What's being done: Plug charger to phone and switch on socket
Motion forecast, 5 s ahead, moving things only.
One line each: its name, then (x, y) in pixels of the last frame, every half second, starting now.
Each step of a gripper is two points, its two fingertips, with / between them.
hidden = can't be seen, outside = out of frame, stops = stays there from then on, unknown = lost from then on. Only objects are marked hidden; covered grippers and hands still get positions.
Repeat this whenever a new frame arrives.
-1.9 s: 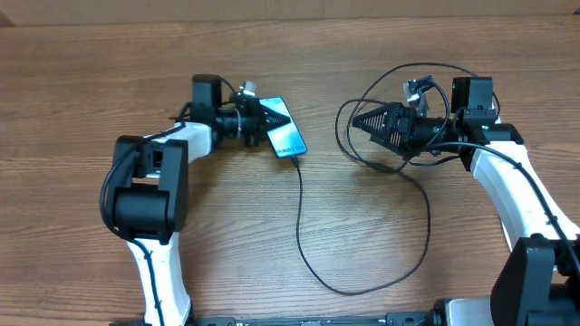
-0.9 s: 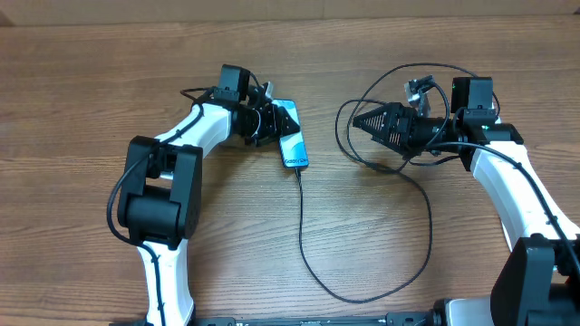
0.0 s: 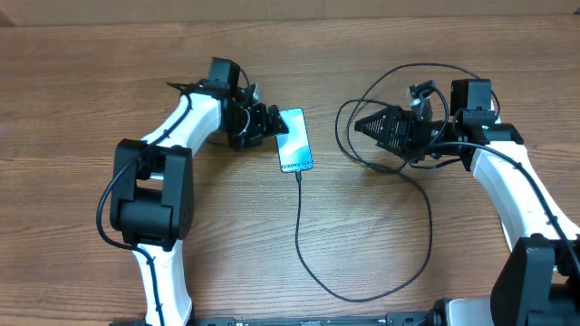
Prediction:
robot's left gripper: (258, 142)/(284, 130) (246, 127)/(279, 120) (256, 120)/(294, 117) stops
robot's right gripper: (359, 127)/(379, 141) (422, 119)/(456, 140) (527, 120)/(557, 157) (526, 119)/(552, 154) (512, 129)/(536, 162) (499, 133)/(525, 165) (497, 135)/(523, 167) (494, 138)/(519, 170) (515, 111)/(545, 146) (421, 120)/(462, 141) (359, 156)/(403, 159)

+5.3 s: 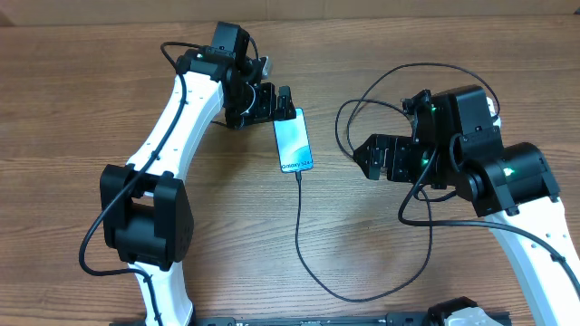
robot's left gripper: (256, 120)/(294, 114) (256, 120)/(294, 114) (256, 120)/(294, 114) (256, 120)/(294, 114) (256, 120)/(294, 114) (256, 120)/(294, 114) (256, 120)/(294, 114) (240, 114)/(282, 111) (145, 109)/(212, 109) (96, 196)/(159, 181) (148, 188)/(197, 183)
robot's right gripper: (358, 156)/(403, 159) (362, 150)/(407, 153) (373, 163)/(415, 157) (383, 194)/(422, 185) (381, 199)/(421, 187) stops

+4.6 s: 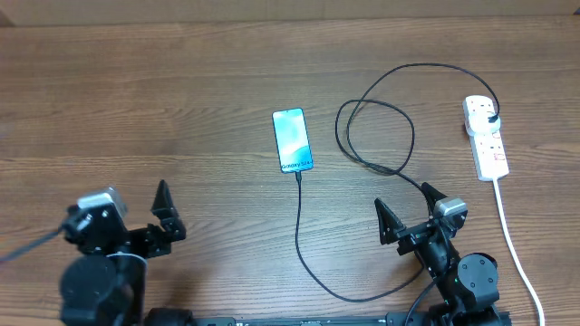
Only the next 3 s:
robot's left gripper: (104, 196)/(164, 182) (153, 191)/(200, 186) stops

